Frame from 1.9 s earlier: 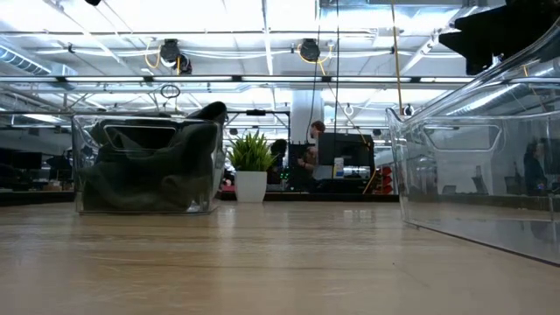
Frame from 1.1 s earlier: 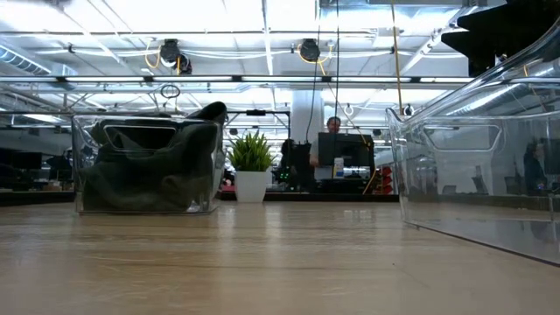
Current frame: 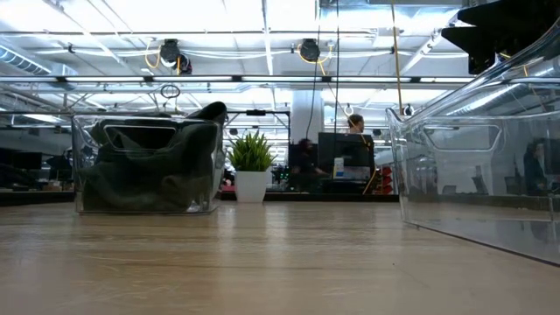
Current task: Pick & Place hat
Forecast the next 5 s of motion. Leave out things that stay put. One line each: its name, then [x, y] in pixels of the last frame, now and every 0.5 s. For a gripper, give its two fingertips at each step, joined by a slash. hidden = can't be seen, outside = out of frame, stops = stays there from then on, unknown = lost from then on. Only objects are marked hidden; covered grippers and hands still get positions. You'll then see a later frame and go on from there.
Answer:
dark blue fabric hat: hidden hidden hidden hidden hidden hidden [3, 144] [4, 144] [3, 144] hidden [9, 39]
dark blue fabric garment: hidden hidden hidden hidden [2, 202] [2, 200] [2, 199] [2, 199] [2, 199] hidden [3, 175]
robot's right gripper: [458, 19]/[445, 35] [452, 32]/[439, 47] [454, 18]/[440, 35] [454, 18]/[440, 36] [454, 19]/[440, 36] [454, 19]/[440, 37] [454, 19]/[440, 37] [459, 14]/[443, 33] stops

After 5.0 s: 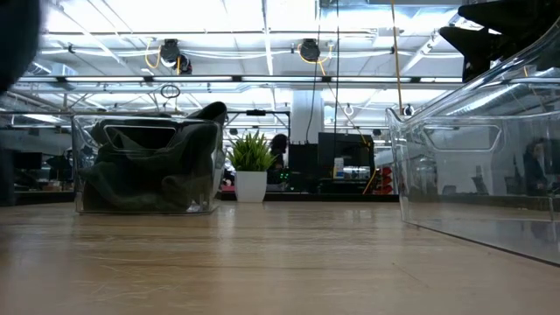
dark blue fabric hat: [9, 39] [39, 120] [48, 127] [48, 124] [47, 125] [42, 124] [59, 63] [184, 15] [258, 14] [279, 21] [290, 19]
dark blue fabric garment: [3, 175] [12, 182] [13, 178] [13, 177] [13, 177] [12, 177] [11, 156] [10, 142] stops
robot's right gripper: [459, 14]/[443, 33] [459, 15]/[443, 33] [459, 15]/[443, 34] [459, 15]/[443, 34] [459, 15]/[443, 34] [459, 15]/[443, 34] [459, 15]/[443, 34] [454, 19]/[439, 36] outside outside outside

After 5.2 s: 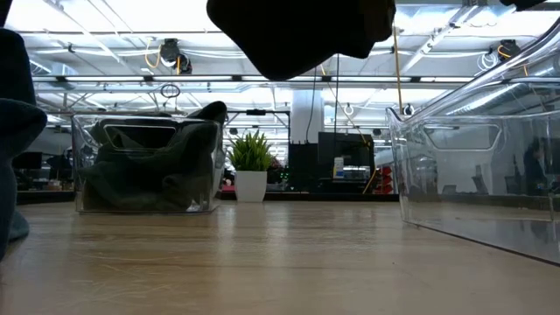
dark blue fabric hat: [294, 18] [317, 19] [364, 18] [389, 11] [440, 12] [470, 20] [482, 33] [492, 48] [496, 69] [497, 85] [497, 94]

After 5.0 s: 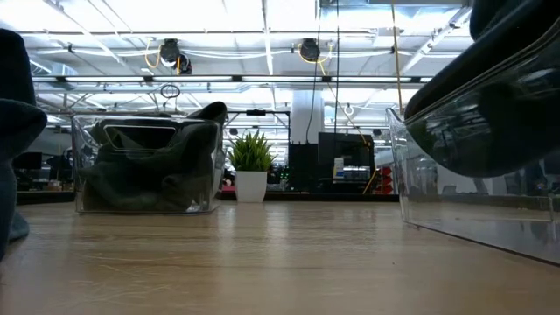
dark blue fabric hat: [497, 94] [501, 89] [508, 89] [538, 83] [523, 114] [543, 44] [546, 173] [552, 198] [542, 182] [539, 175] [537, 169]

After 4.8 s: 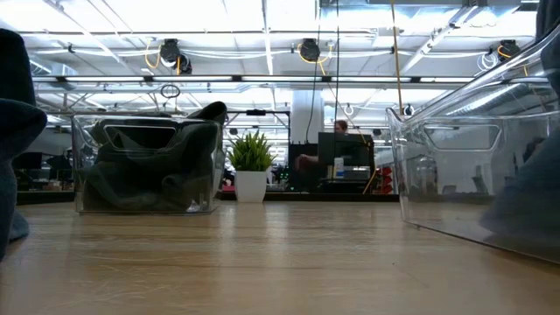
dark blue fabric hat: [539, 175] [533, 160] [527, 146] [521, 131] [521, 140] [521, 148] [521, 153] [520, 153] [519, 158] [517, 169] [511, 171]

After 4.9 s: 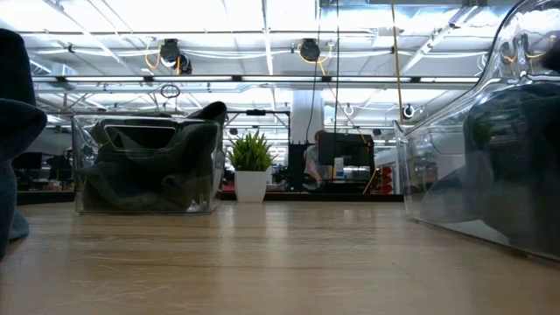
dark blue fabric hat: [510, 171] [517, 172] [524, 174] stops
robot's right gripper: outside [480, 91]/[480, 91] outside outside outside outside outside [400, 41]/[400, 41] [407, 43]/[407, 43] outside outside

